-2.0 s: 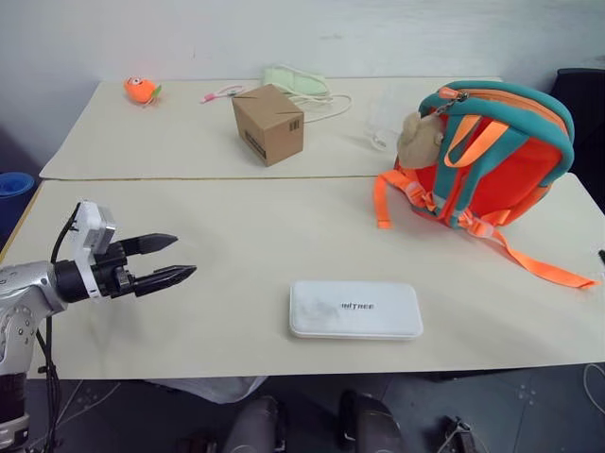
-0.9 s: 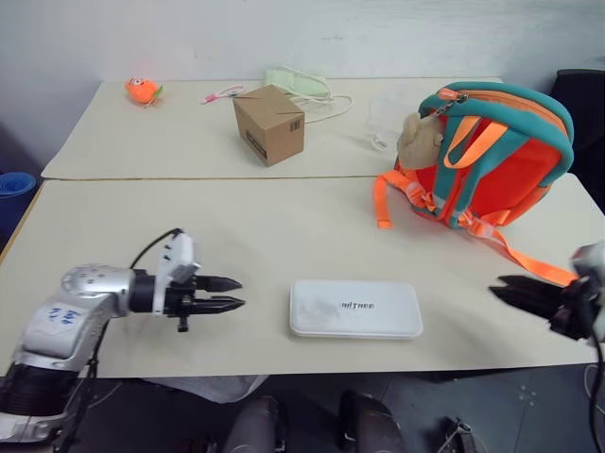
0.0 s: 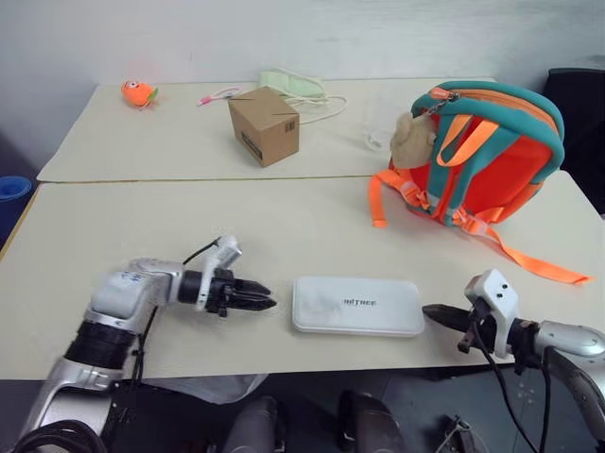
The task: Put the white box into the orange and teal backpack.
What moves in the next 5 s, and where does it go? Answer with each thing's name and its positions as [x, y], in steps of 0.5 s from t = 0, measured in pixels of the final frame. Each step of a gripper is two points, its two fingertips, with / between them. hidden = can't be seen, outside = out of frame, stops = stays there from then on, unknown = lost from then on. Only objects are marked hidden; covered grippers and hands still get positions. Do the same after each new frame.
white flat box: [358, 306] [349, 302] [321, 271] [296, 238] [269, 207] [281, 184] [292, 162] [307, 168] [324, 136] [335, 152] [356, 161]
orange and teal backpack: [487, 156] [487, 156] [484, 155] [480, 155] [475, 154] [461, 189] [448, 224] [451, 235] [463, 233] [467, 235] [475, 244]
beige plush keychain: [420, 141] [420, 141] [417, 140] [413, 140] [407, 139] [398, 183] [389, 228] [392, 250] [403, 240] [407, 237] [406, 231]
left gripper: [277, 303]/[271, 293] [323, 310]/[310, 301] [308, 284]/[295, 281] [280, 248]/[269, 250] [252, 212]/[243, 219] [259, 196]/[249, 202] [265, 179]/[255, 186] [279, 187]/[269, 190] [293, 156]/[282, 161] [304, 170]/[293, 173] [325, 176]/[315, 177]
right gripper: [422, 309]/[425, 308] [409, 302]/[413, 301] [404, 264]/[410, 261] [408, 217]/[416, 214] [406, 176]/[416, 173] [411, 227]/[422, 221] [416, 279]/[428, 269] [425, 298]/[437, 287] [436, 297]/[447, 285] [444, 294]/[454, 282] [450, 300]/[460, 288]

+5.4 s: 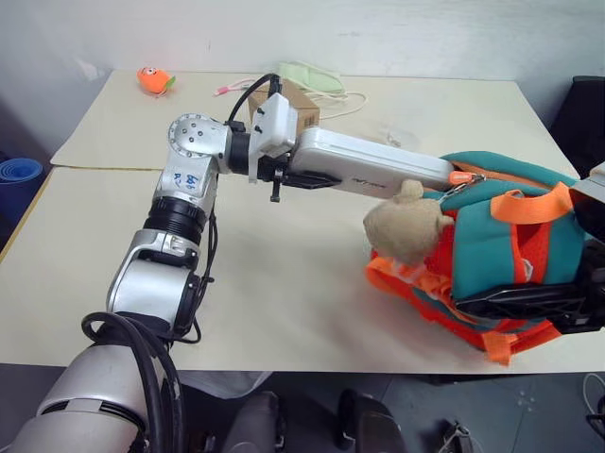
white flat box: [373, 168] [391, 197] hidden hidden hidden hidden hidden hidden hidden hidden hidden
orange and teal backpack: [482, 250] [483, 261] [478, 261] [477, 260] [480, 259] [480, 256] [480, 252] [479, 250] [453, 243] [480, 231] [485, 236]
beige plush keychain: [406, 226] [407, 258] [402, 262] [398, 256] [408, 257] [413, 251] [419, 240] [420, 235] [307, 227] [351, 266] [344, 258]
left gripper: [342, 181]/[333, 181] [367, 217]/[361, 207] [358, 220]/[359, 192] [373, 242]/[376, 200] [399, 255]/[398, 228] [401, 262]/[398, 236] [415, 256]/[410, 239] [412, 244]/[408, 238] [293, 224]/[292, 219] [341, 272]/[340, 266] [292, 271]/[290, 242]
right gripper: [455, 305]/[464, 292] [444, 323]/[455, 310] [434, 324]/[446, 312] [427, 321]/[439, 310] [422, 316]/[434, 304] [418, 310]/[431, 300] [417, 307]/[429, 297] [419, 309]/[431, 297] [457, 303]/[467, 293] [458, 277]/[475, 267] [511, 282]/[533, 260]

